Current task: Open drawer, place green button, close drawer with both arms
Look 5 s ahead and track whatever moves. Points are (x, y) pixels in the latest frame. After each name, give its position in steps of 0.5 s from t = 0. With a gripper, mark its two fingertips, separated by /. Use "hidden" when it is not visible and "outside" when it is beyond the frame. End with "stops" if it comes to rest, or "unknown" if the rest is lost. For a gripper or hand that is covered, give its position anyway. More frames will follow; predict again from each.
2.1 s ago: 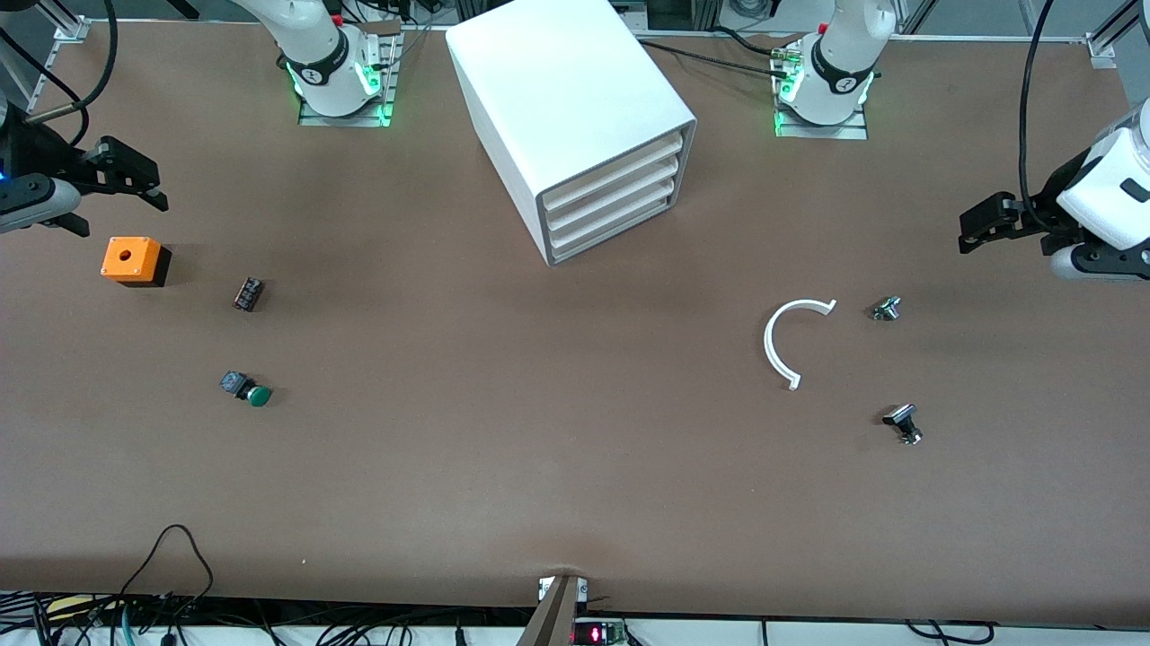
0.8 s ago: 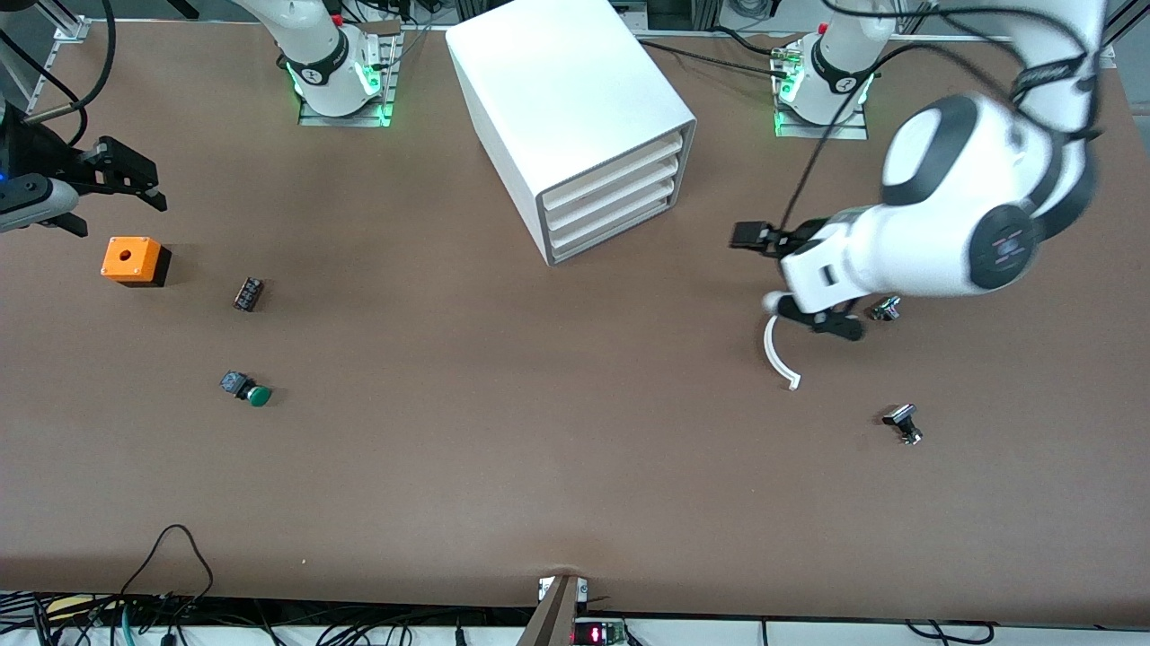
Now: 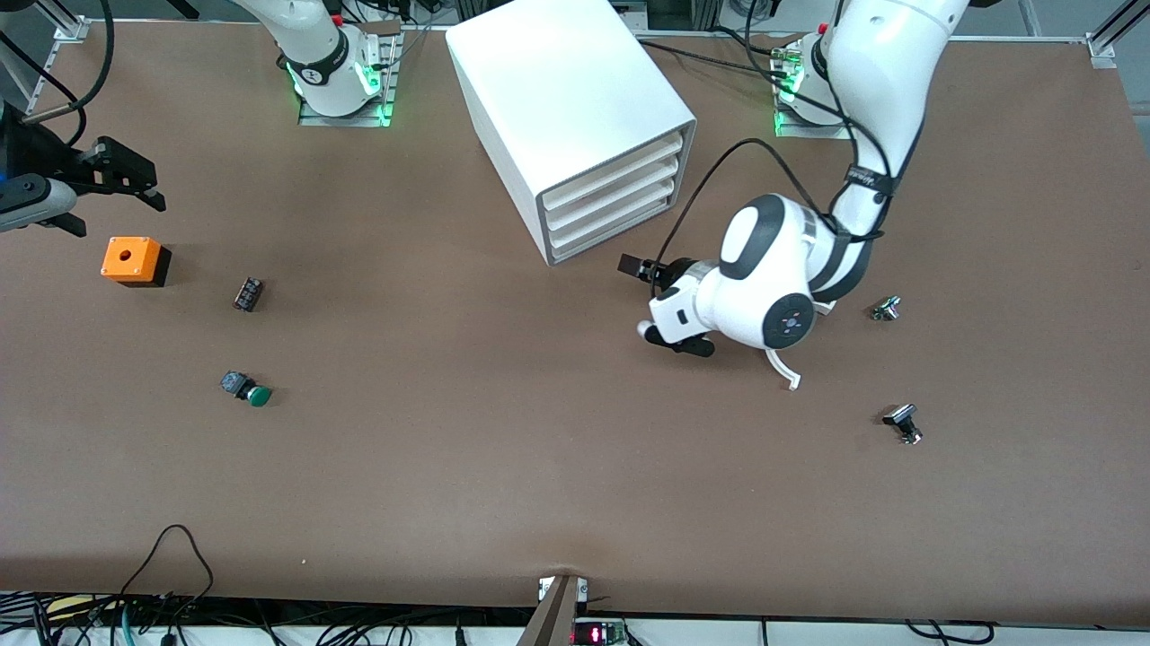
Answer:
white drawer: (588, 188) (588, 188) (588, 188) (588, 188) (588, 188) (588, 188) (590, 190) (598, 200) (611, 215) (624, 229) (632, 240)
robot's left gripper: (622, 262)/(664, 276) (601, 247)/(642, 259) (589, 229)/(629, 242) (580, 227)/(618, 239) (580, 227)/(606, 235) (582, 227)/(596, 232) (584, 230)/(598, 235) (598, 249)/(612, 253) (611, 268)/(625, 271) (623, 283)/(637, 285) (634, 297)/(647, 299)
robot's right gripper: (87, 230)/(160, 207) (88, 230)/(159, 207) (87, 230)/(160, 207) (88, 230)/(160, 207) (88, 230)/(160, 207) (90, 230)/(162, 207) (102, 248)/(172, 225) (161, 297)/(220, 274) (207, 362)/(253, 330) (217, 386)/(253, 351) (223, 389)/(258, 355)

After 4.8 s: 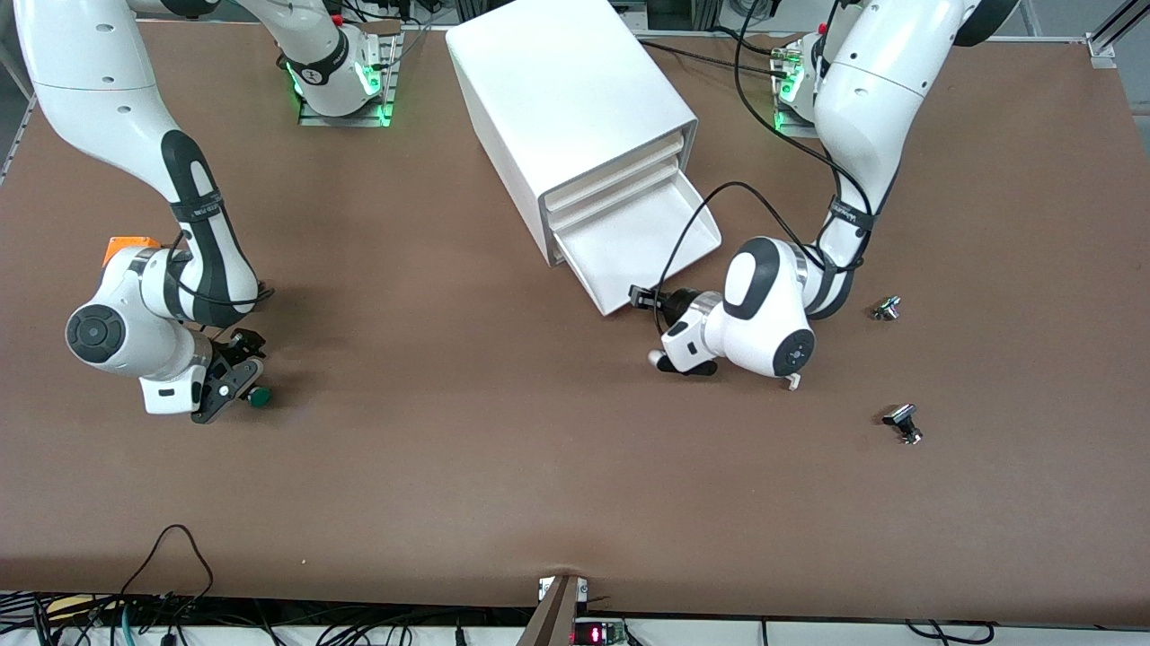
green push button: (246, 388) (246, 388) (246, 388) (246, 388) (246, 387) (253, 384) (257, 384) (258, 384) (285, 380) (367, 366) hidden
robot's left gripper: (630, 292)/(644, 294) (634, 298)/(648, 301) (630, 328)/(671, 324) (663, 355)/(710, 346) (757, 349)/(812, 334) (801, 346)/(856, 327) (805, 346)/(861, 328) (806, 347)/(862, 328) (813, 349)/(869, 329) stops
robot's right gripper: (221, 390)/(257, 355) (224, 389)/(258, 356) (224, 389)/(258, 356) (225, 389)/(258, 356) (225, 389)/(258, 356) (231, 385)/(255, 361) (237, 382)/(252, 366) (238, 383)/(254, 368) (238, 380)/(256, 364) (339, 349)/(360, 337) (488, 287)/(512, 280)

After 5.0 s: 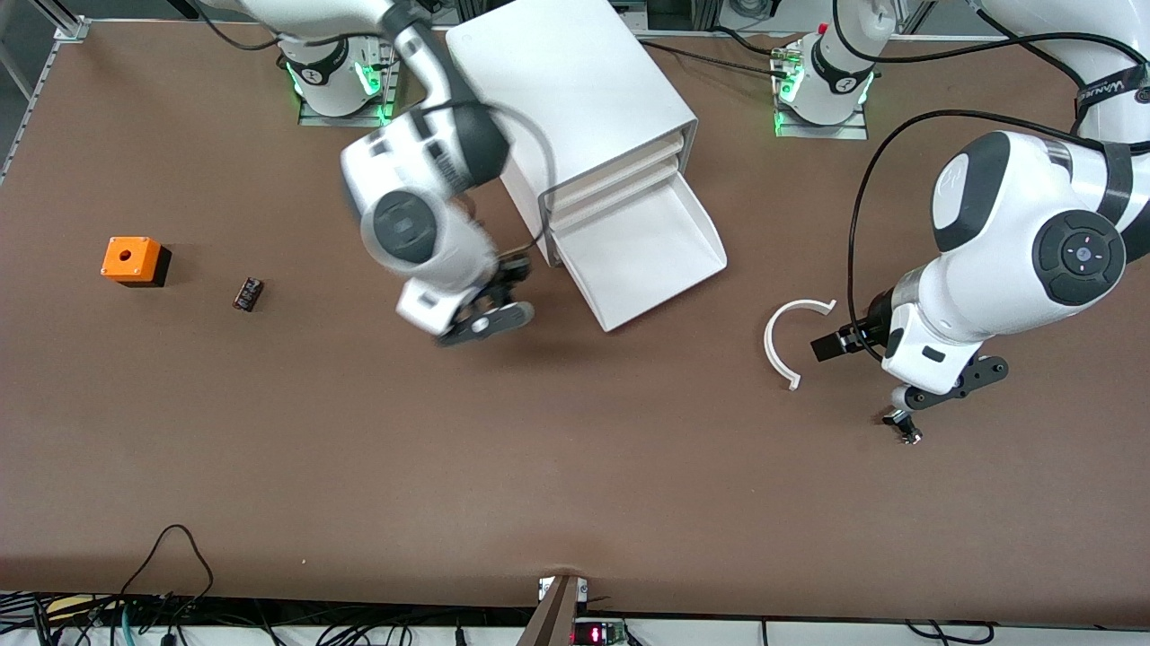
green push button: hidden (613, 260) (623, 261) (628, 261) (616, 257) (611, 255) (611, 255) (611, 255) (609, 253) (606, 250) (597, 238)
white drawer: (636, 248) (636, 248) (636, 248) (636, 248) (636, 248) (636, 248) (636, 248) (636, 248) (634, 246) (630, 243) (621, 229)
robot's left gripper: (818, 350)/(874, 330) (815, 349)/(871, 329) (815, 349)/(871, 329) (814, 349)/(871, 329) (796, 353)/(850, 330) (755, 369)/(802, 338) (702, 355)/(746, 329) (672, 339)/(715, 317) (656, 323)/(697, 303) (644, 317)/(684, 297) (626, 301)/(666, 281)
robot's right gripper: (486, 288)/(510, 282) (590, 241)/(613, 238) (611, 241)/(632, 239) (606, 245)/(639, 243) (547, 281)/(603, 281) (364, 314)/(427, 305) (146, 266)/(207, 243) (132, 233)/(195, 208) (132, 232)/(197, 208) (124, 233)/(191, 209) (97, 233)/(169, 211)

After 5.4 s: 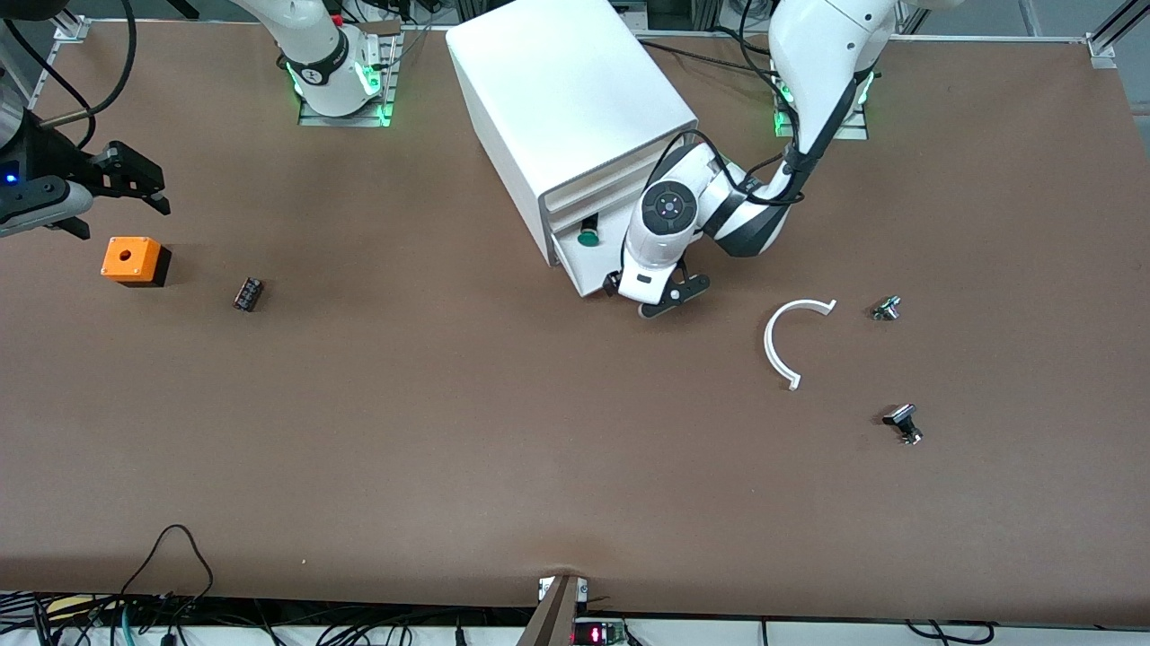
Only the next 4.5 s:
white drawer: (613, 217) (599, 202) (590, 191) stops
robot's left gripper: (619, 289)/(658, 268) (609, 271)/(648, 251) (598, 252)/(637, 231) (597, 250)/(636, 230) (603, 271)/(641, 248) (664, 331)/(703, 301) (756, 350)/(798, 314) (859, 323)/(913, 294) (924, 268)/(992, 253) (949, 239)/(1027, 245)

